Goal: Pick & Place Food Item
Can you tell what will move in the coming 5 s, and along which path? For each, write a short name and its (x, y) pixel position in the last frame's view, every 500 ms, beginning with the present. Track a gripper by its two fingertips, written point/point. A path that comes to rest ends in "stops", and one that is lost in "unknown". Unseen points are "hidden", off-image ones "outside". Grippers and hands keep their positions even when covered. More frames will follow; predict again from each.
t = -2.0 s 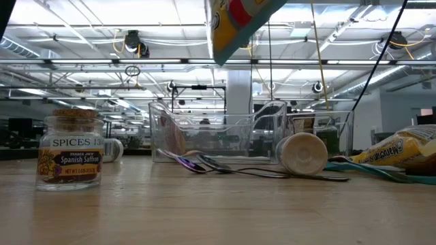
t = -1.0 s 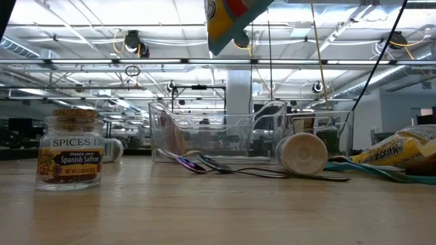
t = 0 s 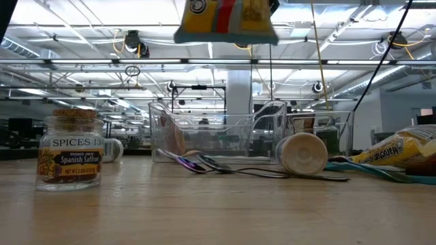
yellow ramen packet: (228, 8) (233, 29) (235, 60) (217, 70) (206, 79) (204, 89) (198, 101) (195, 117) (192, 126) stops
robot's left gripper: outside outside (230, 36)/(230, 36) (214, 52)/(214, 52) (208, 61)/(208, 61) (204, 71)/(204, 71) (201, 83)/(201, 83) (200, 96)/(200, 96) (194, 104)/(194, 104) stops
robot's right gripper: outside outside (252, 11)/(252, 23) (259, 24)/(261, 30) (282, 22)/(284, 29) (292, 22)/(294, 30) (293, 22)/(294, 30) (292, 23)/(294, 31) (289, 30)/(291, 38) (286, 35)/(288, 43) (285, 36)/(288, 43)

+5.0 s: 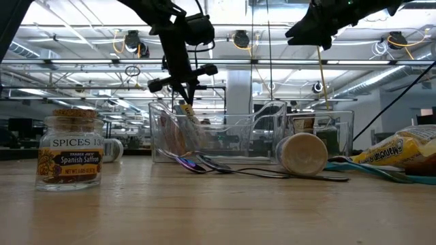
robot's left gripper: (192, 106)/(193, 106) (188, 108)/(196, 105) (187, 74)/(195, 70) outside outside outside outside outside outside outside outside
robot's right gripper: (285, 36)/(288, 43) (285, 33)/(287, 41) (285, 31)/(286, 39) (285, 31)/(286, 39) (285, 31)/(286, 39) (285, 31)/(286, 39) (285, 31)/(286, 39) (285, 31)/(286, 39) (285, 32)/(286, 39) (285, 31)/(287, 40) (282, 25)/(285, 36)

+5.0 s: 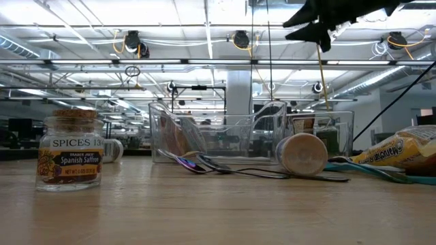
iridescent purple spoon: (226, 169) (226, 169) (226, 169) (226, 169) (226, 169) (226, 169) (226, 169) (226, 169) (228, 170) (235, 161) (244, 115)
robot's left gripper: outside outside outside (147, 22)/(149, 1) (154, 25)/(163, 5) (170, 74)/(184, 56) (175, 142)/(192, 129) (165, 156)/(182, 146) (172, 161)/(189, 150) (178, 174)/(196, 162) (182, 170)/(183, 170)
robot's right gripper: (282, 25)/(285, 36) (267, 24)/(270, 36) outside/(246, 16) outside/(249, 13) outside/(310, 3) outside/(340, 8) outside/(337, 7) stops

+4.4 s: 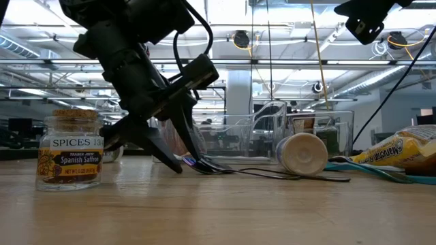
iridescent purple spoon: (233, 171) (242, 124) (252, 77) (260, 40) (251, 32) (245, 19) (237, 20) (234, 22) (238, 16) (238, 16) (233, 24)
dark metal spoon: (270, 170) (274, 171) (277, 171) stops
robot's left gripper: (179, 174)/(196, 162) (183, 171)/(185, 170) (183, 109)/(183, 109) (219, 45)/(219, 45) (227, 26)/(227, 26) (226, 15)/(226, 15) (214, 18)/(214, 18) (213, 19)/(213, 19) (216, 15)/(216, 14) stops
robot's right gripper: outside/(336, 8) outside/(336, 8) outside/(334, 9) outside outside outside (221, 0)/(228, 6) (231, 19)/(239, 18) (235, 27)/(243, 27) (238, 28)/(240, 27) (236, 27)/(236, 27)

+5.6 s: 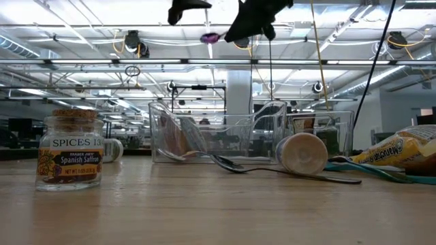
iridescent purple spoon: (228, 34) (209, 74) (198, 103) (212, 129) (220, 141) (218, 143) (217, 151) (217, 157) stops
robot's left gripper: (212, 7)/outside outside outside outside outside stops
robot's right gripper: (228, 42)/(228, 42) (210, 78)/(210, 78) (202, 102)/(202, 102) (217, 135)/(217, 135) (222, 142)/(222, 142) (222, 142)/(222, 142) (208, 125)/(213, 130) (206, 40)/(209, 47) (257, 18)/(257, 24) (292, 20)/(290, 26) (351, 22)/(340, 27)

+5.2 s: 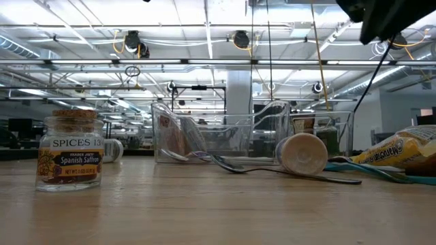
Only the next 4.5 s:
teal metallic utensil: (371, 170) (371, 170) (371, 170) (371, 170) (371, 170) (368, 166) (365, 162) (359, 159) (343, 162) (340, 162)
robot's left gripper: outside outside outside (148, 3)/outside outside outside outside stops
robot's right gripper: (380, 37)/(365, 41) (389, 64)/(375, 68) (370, 72)/(357, 73) (323, 33)/(320, 37) (326, 62)/(322, 68) (332, 109)/(325, 119) (322, 139)/(317, 147) (313, 154)/(310, 159) (307, 147)/(305, 152) (303, 144)/(302, 147)

